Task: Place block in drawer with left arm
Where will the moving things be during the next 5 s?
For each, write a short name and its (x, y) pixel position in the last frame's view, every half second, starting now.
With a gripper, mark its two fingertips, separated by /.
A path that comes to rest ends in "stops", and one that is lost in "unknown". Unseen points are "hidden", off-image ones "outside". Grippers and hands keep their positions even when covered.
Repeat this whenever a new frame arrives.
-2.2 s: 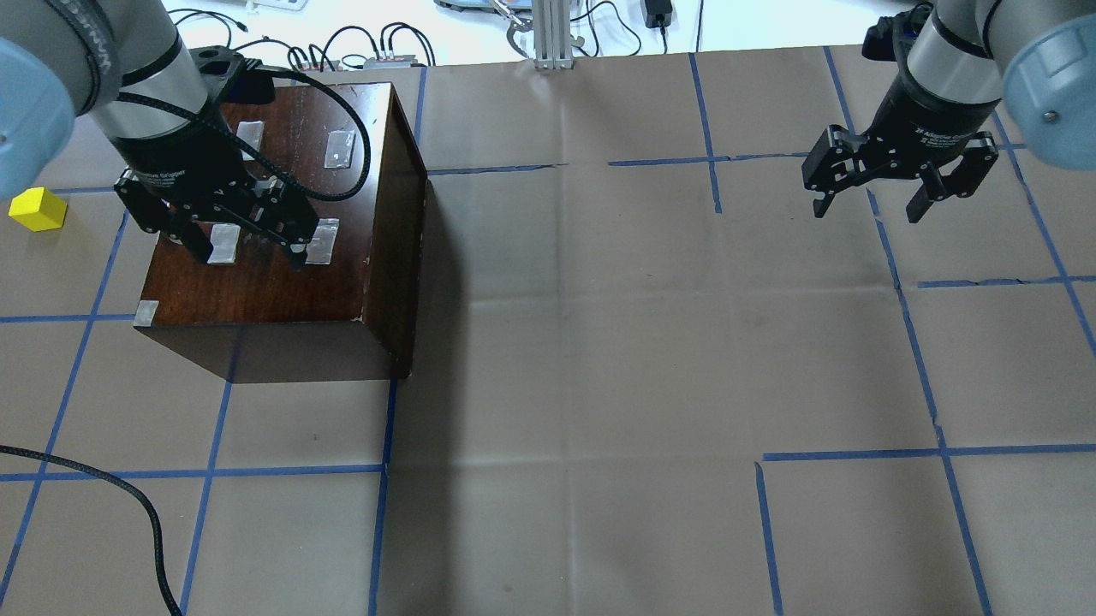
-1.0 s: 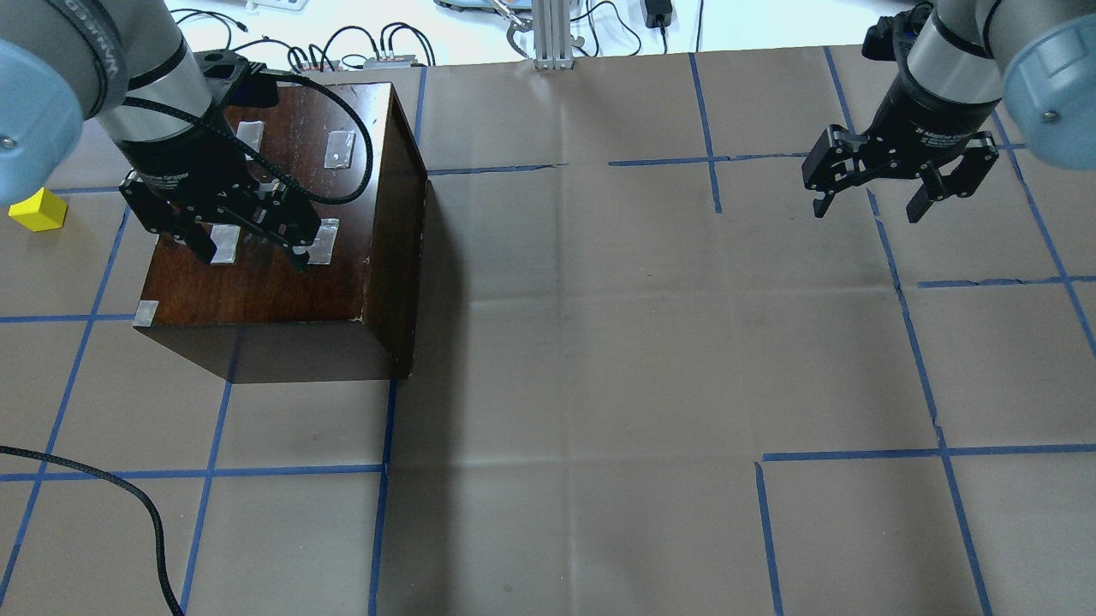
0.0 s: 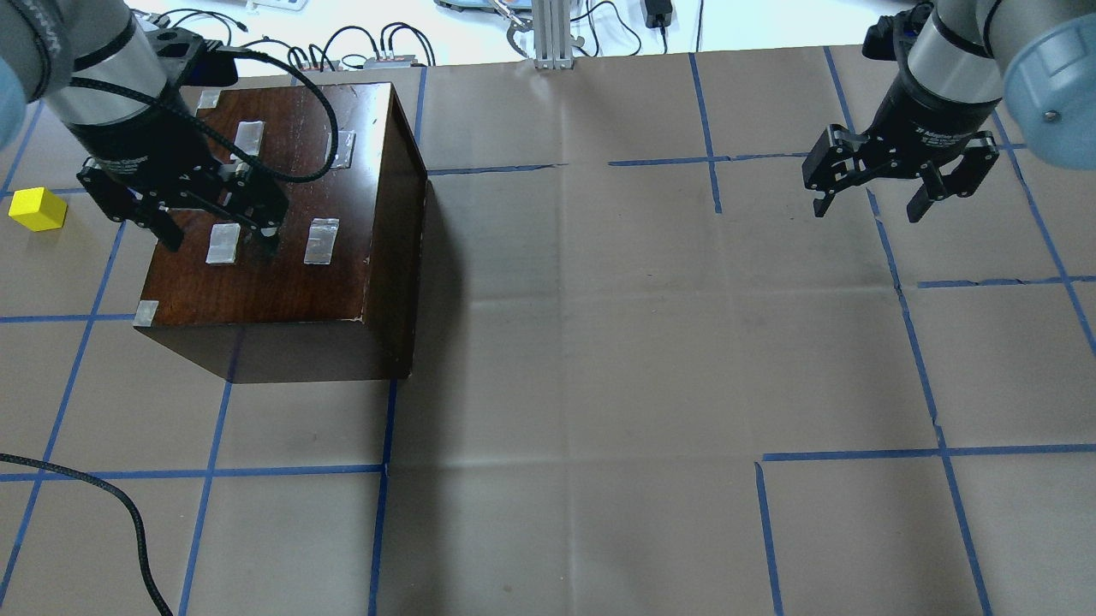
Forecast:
robot's left gripper: (185, 246)/(273, 248) (89, 229)/(173, 220) (37, 219)/(110, 212) (49, 234)/(109, 221) (92, 246)/(139, 230) (118, 246)/(160, 228) (123, 242)/(164, 225) (139, 233)/(177, 215) (143, 237)/(182, 220) (127, 246)/(170, 231) (101, 250)/(149, 238)

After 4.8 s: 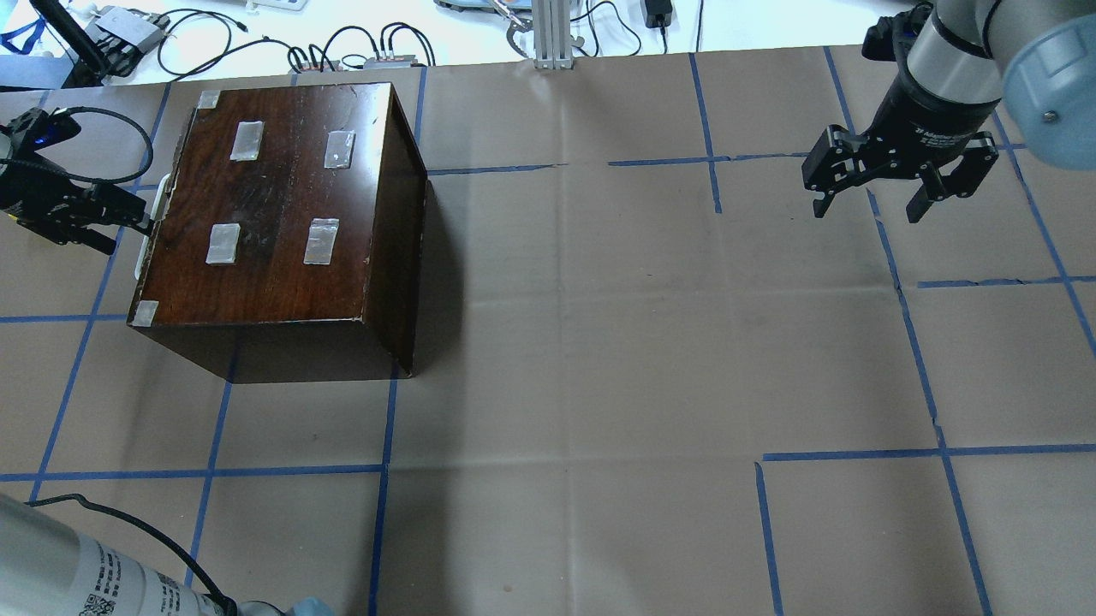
wooden drawer: (260, 228) (235, 229) (211, 231) (186, 233) (176, 234) stops
robot's left gripper: (112, 249)/(157, 236) (80, 252)/(131, 243) (49, 262)/(102, 251) (23, 271)/(77, 259) (1, 271)/(56, 261) outside/(15, 221) outside/(9, 197) outside/(25, 197) outside/(40, 201) (4, 212)/(50, 207) (6, 206)/(35, 203)

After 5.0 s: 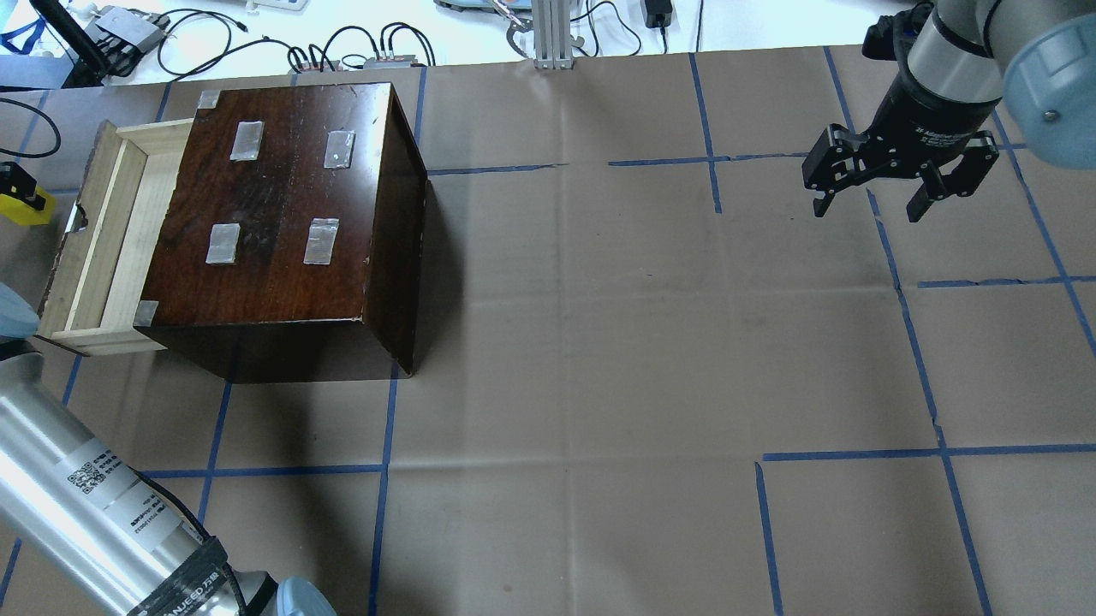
yellow block: (26, 205) hidden hidden (51, 211) (90, 223) (112, 229) (131, 236) stops
robot's left gripper: (10, 208)/(38, 205) outside outside (39, 218)/(75, 216) (82, 228)/(116, 225) (116, 233)/(149, 231) (125, 235)/(157, 234) (113, 233)/(163, 230) (66, 203)/(128, 202) (41, 189)/(115, 189) (136, 200)/(221, 190)

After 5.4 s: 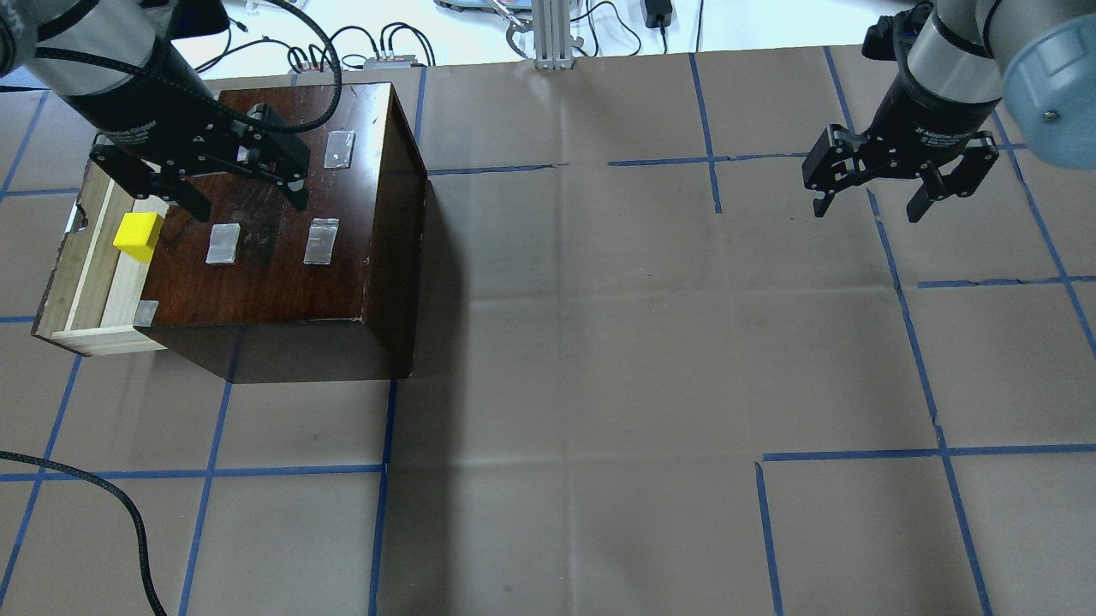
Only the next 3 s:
robot's left gripper: (212, 214)/(301, 203) (216, 234)/(306, 226) (223, 243)/(312, 234) (237, 239)/(321, 230) (251, 226)/(335, 219) stops

